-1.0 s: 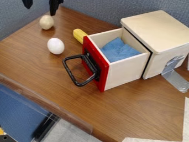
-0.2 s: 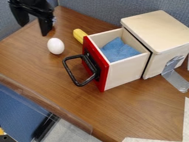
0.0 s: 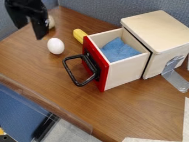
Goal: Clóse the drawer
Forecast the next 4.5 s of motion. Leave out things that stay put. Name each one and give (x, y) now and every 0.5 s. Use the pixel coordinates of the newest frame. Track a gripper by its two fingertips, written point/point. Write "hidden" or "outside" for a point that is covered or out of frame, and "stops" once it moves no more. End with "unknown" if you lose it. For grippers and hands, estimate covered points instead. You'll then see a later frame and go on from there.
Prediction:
wooden drawer with red front: (111, 58) (111, 58) (111, 58) (111, 58) (111, 58) (112, 58) (115, 57) (122, 55) (135, 52) (146, 48)
blue cloth: (119, 52) (119, 52) (119, 52) (119, 52) (119, 52) (121, 51) (123, 51) (129, 49) (142, 46) hidden
black robot gripper: (20, 28)/(40, 39) (20, 38)/(35, 52) (20, 45)/(33, 61) (27, 61)/(37, 76) (33, 78)/(42, 92) (43, 79)/(52, 93) (54, 71)/(66, 85) (59, 72)/(72, 84) (73, 69)/(86, 80) (81, 61)/(95, 71)

